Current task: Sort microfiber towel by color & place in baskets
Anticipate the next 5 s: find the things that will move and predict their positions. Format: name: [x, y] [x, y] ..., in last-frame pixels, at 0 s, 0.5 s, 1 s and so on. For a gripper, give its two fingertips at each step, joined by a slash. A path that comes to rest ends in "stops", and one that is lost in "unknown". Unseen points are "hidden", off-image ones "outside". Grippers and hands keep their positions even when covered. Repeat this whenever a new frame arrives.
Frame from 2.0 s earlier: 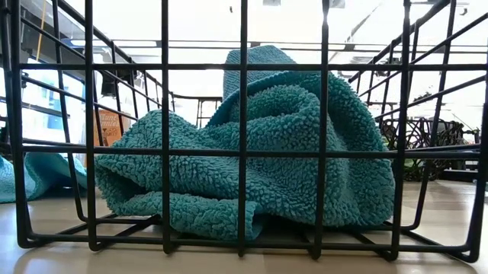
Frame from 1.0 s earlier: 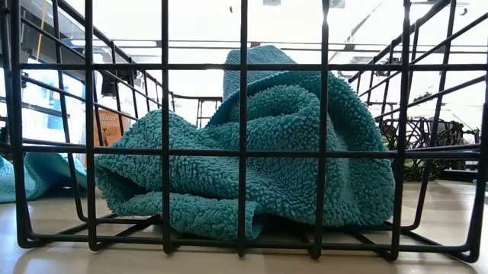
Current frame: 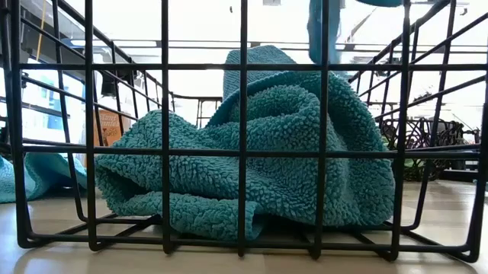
light blue towel: [335, 11] [297, 11] [259, 11] [241, 10] [244, 5] [242, 27] [239, 57] [237, 82] [240, 92] [243, 103] [244, 105]
teal towel: [261, 156] [261, 156] [261, 156] [261, 156] [261, 156] [260, 161] [259, 168] [258, 174] [258, 177] stops
robot's right gripper: outside outside outside outside outside outside outside [296, 49]/[296, 49] [304, 159]/[304, 159] [318, 98]/[308, 116] [300, 5]/[282, 39]

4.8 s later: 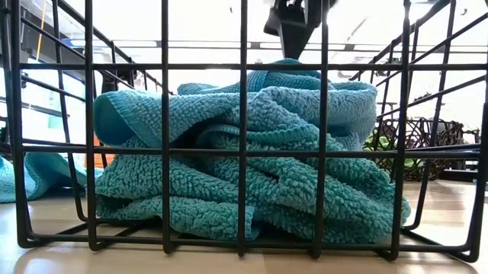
pink towel: hidden hidden hidden hidden hidden hidden hidden [286, 5] [271, 5] [246, 7] [233, 7]
robot's right gripper: [315, 37]/[295, 70] outside/[310, 12] outside/[481, 11] outside outside outside outside outside outside outside outside

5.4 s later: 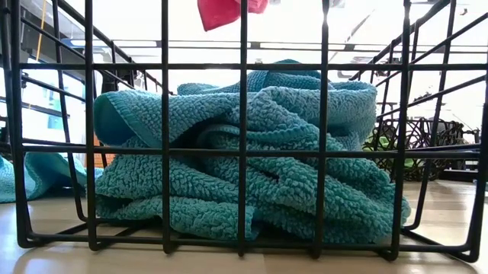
pink towel: [229, 6] [226, 6] [224, 6] [222, 6] [194, 7] [143, 9] [129, 18] [133, 52] [112, 95] [95, 131] [95, 135]
robot's left gripper: outside outside outside outside outside outside outside [146, 40]/[146, 40] [146, 90]/[146, 90] [134, 122]/[134, 122] [130, 123]/[136, 122]

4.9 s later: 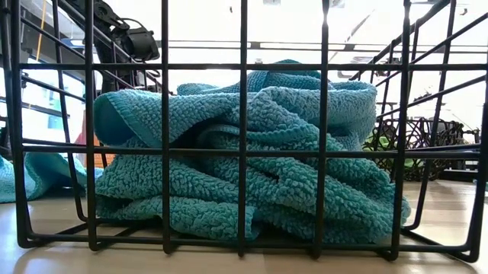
robot's left gripper: [132, 123]/[136, 122] [128, 117]/[142, 114] [146, 55]/[159, 48] outside outside outside outside outside outside outside outside

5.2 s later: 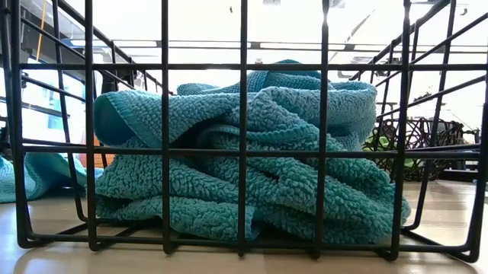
pale green towel: hidden hidden [32, 23] [110, 7] [187, 10] [180, 8] [180, 11] [189, 14] [197, 17] [199, 18] [207, 19]

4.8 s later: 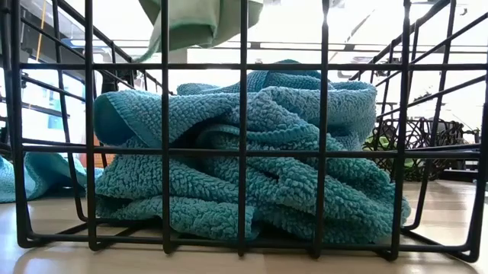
pale green towel: [197, 17] [259, 20] [337, 34] [373, 65] [385, 103] [395, 123] [401, 136] stops
robot's right gripper: outside outside [332, 2]/[332, 2] [353, 14]/[353, 14] [358, 79]/[358, 79] [376, 127]/[376, 127] [373, 158]/[375, 158] [363, 132]/[378, 134] [349, 93]/[364, 96] [297, 35]/[306, 49] outside

